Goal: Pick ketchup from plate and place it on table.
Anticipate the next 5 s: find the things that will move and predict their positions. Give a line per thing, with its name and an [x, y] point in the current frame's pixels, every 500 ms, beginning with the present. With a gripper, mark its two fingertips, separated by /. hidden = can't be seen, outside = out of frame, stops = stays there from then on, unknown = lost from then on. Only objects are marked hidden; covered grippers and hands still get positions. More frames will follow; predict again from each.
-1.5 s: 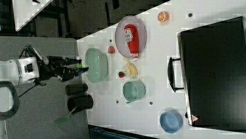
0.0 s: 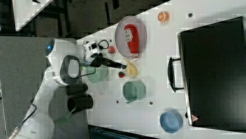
red ketchup bottle: [132, 41] [132, 41] [132, 41] [131, 39] [127, 39] [117, 40] [108, 41] [101, 45] [114, 61] [142, 83] [146, 83]
black robot gripper: [126, 67]/[124, 67] [132, 56]/[128, 55] [137, 45]/[133, 44] [140, 43]/[134, 42] [136, 42]/[131, 41] [126, 43]/[122, 42] [117, 44]/[112, 43] [110, 49]/[105, 48] [122, 66]/[116, 64] [148, 88]/[143, 86] [142, 83]/[134, 79]

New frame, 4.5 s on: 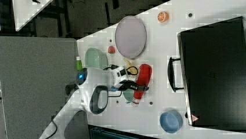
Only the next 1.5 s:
red ketchup bottle: [142, 83] [146, 83] [149, 82] [151, 81]
black robot gripper: [148, 88]/[143, 86] [142, 83]/[134, 79] [136, 78]/[126, 72] [133, 74]/[121, 68]

